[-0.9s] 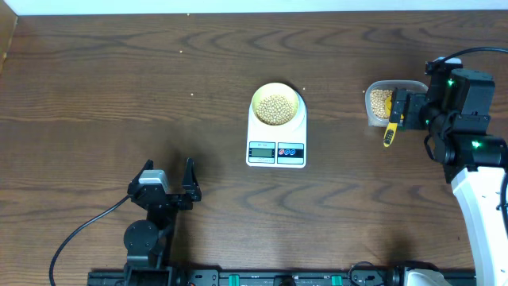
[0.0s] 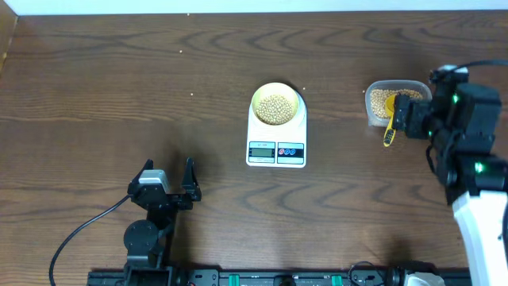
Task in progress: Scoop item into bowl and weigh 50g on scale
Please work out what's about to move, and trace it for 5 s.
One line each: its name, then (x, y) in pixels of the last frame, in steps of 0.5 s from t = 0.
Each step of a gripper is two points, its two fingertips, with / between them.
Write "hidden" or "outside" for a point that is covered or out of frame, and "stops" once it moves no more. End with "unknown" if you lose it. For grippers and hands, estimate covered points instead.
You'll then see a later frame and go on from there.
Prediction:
robot's right gripper: (396, 100)/(443, 102) (404, 113)/(455, 114) (406, 136)/(460, 138) (401, 148)/(453, 149) (389, 158)/(434, 160) (386, 158)/(431, 159) (388, 158)/(434, 160) (393, 158)/(438, 161) stops

